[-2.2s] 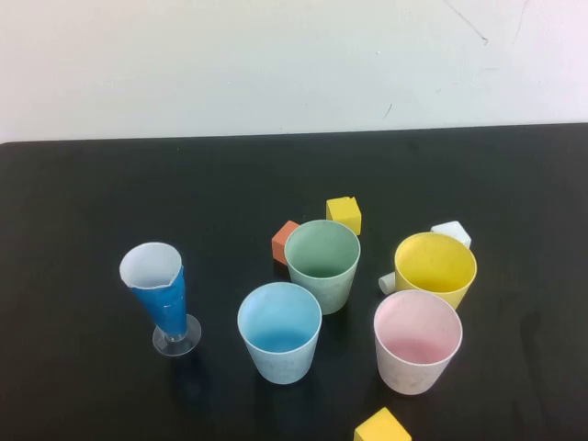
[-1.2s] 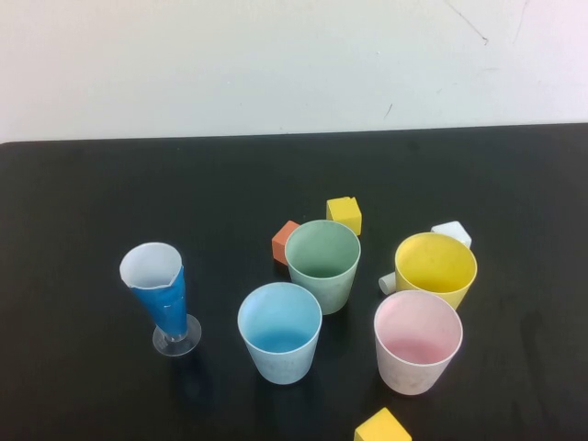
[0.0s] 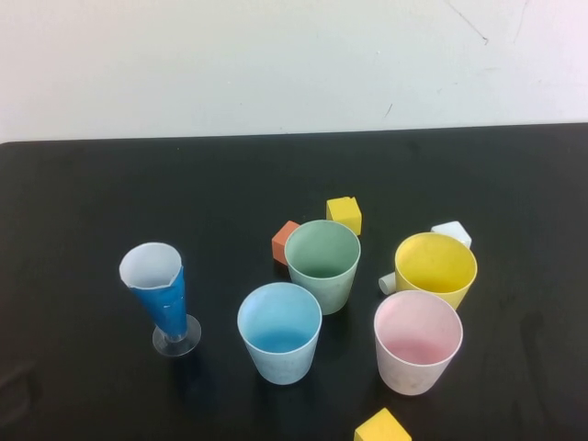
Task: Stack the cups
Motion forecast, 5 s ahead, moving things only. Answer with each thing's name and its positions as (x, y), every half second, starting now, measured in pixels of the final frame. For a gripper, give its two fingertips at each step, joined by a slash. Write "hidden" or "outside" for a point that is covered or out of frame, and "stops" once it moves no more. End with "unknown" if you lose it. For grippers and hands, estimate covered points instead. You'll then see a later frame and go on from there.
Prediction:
light blue cup: (280, 332) (280, 332) (280, 332) (284, 327) (290, 319) (306, 246) (321, 227) (321, 258) stops
robot's left gripper: (55, 372)/(55, 372) (173, 264)/(173, 264) (288, 281)/(295, 288) (258, 283)/(294, 311) (291, 304)/(292, 305) (294, 218)/(295, 219) (323, 215)/(324, 216) (308, 188)/(337, 206) (259, 117)/(260, 117) (168, 323)/(169, 324) (141, 382)/(141, 382)
robot's right gripper: outside outside outside outside outside outside outside outside outside outside (484, 229)/(486, 224)

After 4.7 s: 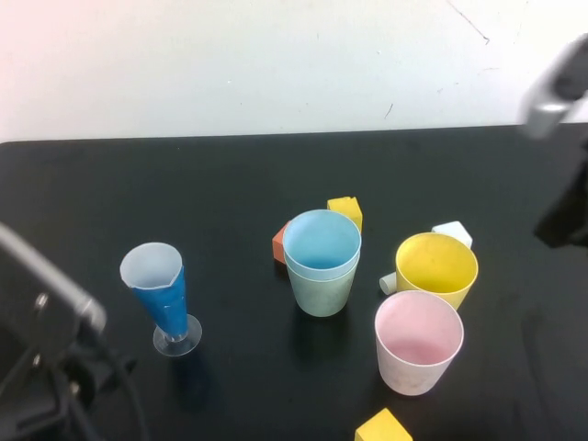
yellow cup: (434, 277) (434, 277) (439, 276) (484, 144) (464, 236) (437, 320) (384, 342) (387, 340) (387, 340) (387, 340) (396, 311)
pink cup: (417, 341) (417, 341) (417, 341) (417, 341) (417, 341) (427, 342) (383, 351) (385, 350) (385, 350) (385, 350) (392, 321)
green and white glue stick: (413, 274) (413, 274) (413, 274) (400, 255) (397, 251) stops
robot's left gripper: (148, 363)/(148, 364) (141, 382)/(141, 382) (141, 380)/(142, 380) (140, 383)/(140, 383) (140, 384)/(140, 384) (143, 384)/(143, 384) (144, 385)/(144, 385) (140, 397)/(140, 397) (140, 397)/(140, 397) (140, 397)/(140, 397) (134, 392)/(134, 392)
robot's right gripper: (546, 236)/(546, 236) (460, 247)/(474, 224) (449, 261)/(451, 258) (502, 123)/(504, 121) (482, 264)/(482, 263) (453, 287)/(457, 277) (416, 342)/(426, 323) (438, 261)/(443, 252) (415, 252)/(421, 233) (395, 295)/(406, 259) (393, 346)/(401, 317)

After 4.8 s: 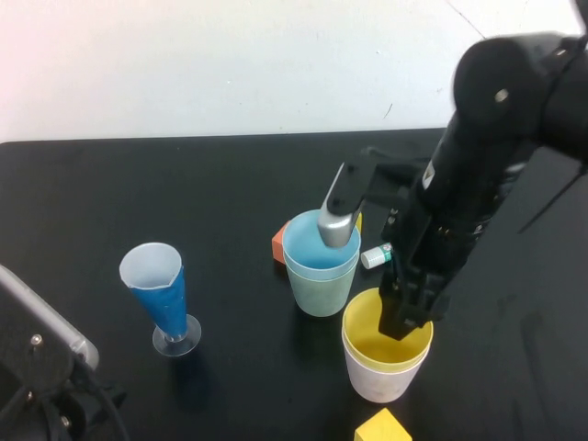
yellow cup: (387, 340) (410, 267) (434, 194) (388, 206) (324, 240) stops
pink cup: (385, 350) (402, 278) (420, 206) (379, 218) (324, 251) stops
robot's left gripper: (137, 395)/(137, 395) (134, 392)/(134, 392) (134, 392)/(134, 392) (133, 391)/(133, 391) (133, 391)/(133, 391) (71, 411)/(71, 411) (7, 409)/(7, 409) stops
robot's right gripper: (394, 332)/(402, 295) (403, 323)/(404, 318) (434, 188)/(435, 181) (351, 190)/(352, 184) (340, 190)/(349, 162) (391, 152)/(392, 150) (538, 220)/(538, 220) outside outside outside outside

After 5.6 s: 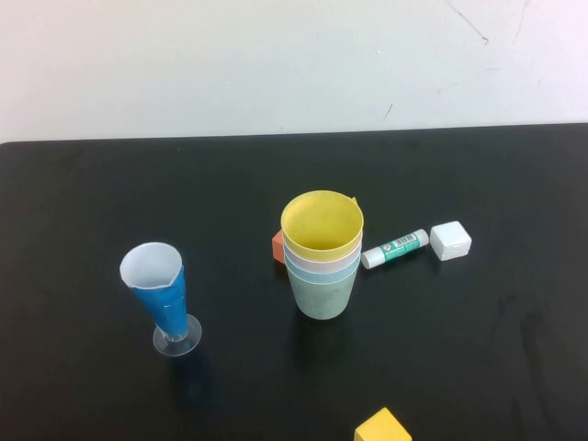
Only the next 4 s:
robot's left gripper: (5, 410)/(5, 410) (5, 410)/(5, 410) (10, 412)/(10, 412) outside outside (2, 439)/(2, 439) stops

